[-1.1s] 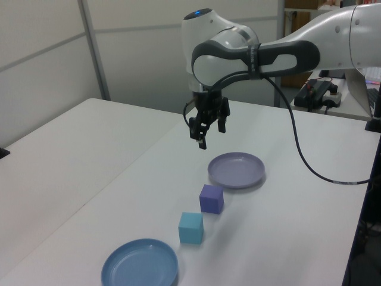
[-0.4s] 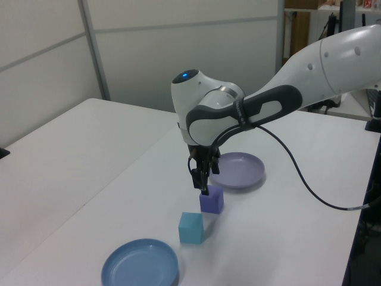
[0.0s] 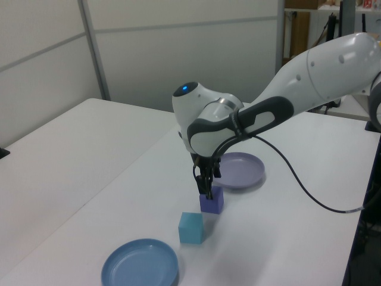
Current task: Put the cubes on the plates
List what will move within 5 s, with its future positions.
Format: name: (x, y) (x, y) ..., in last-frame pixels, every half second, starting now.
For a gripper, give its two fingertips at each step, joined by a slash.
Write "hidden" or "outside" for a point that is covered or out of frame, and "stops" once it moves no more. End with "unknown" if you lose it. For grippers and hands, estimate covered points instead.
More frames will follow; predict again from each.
purple cube: (211, 199) (212, 199) (207, 195) (218, 163) (234, 159) (235, 167) stops
gripper: (219, 178)/(212, 198) (221, 187)/(214, 208) (214, 189)/(206, 202) (230, 150)/(217, 159) (243, 160)/(231, 168) (246, 148)/(229, 162) (222, 154)/(206, 171) (202, 188)/(190, 210) (199, 210)/(189, 233) (202, 214)/(193, 239) (200, 221)/(193, 237)

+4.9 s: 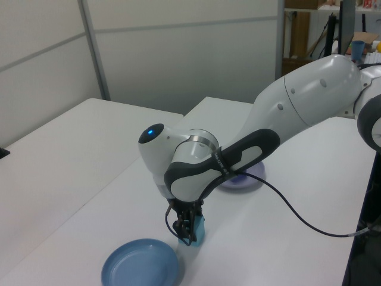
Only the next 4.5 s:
light blue cube: (191, 231) (180, 210) (164, 247) (159, 260) stops
gripper: (202, 221)/(194, 240) (191, 204)/(182, 219) (176, 239)/(163, 255) (174, 250)/(154, 274) (179, 228)/(158, 255) (215, 164)/(198, 184) (237, 133)/(219, 149) stops

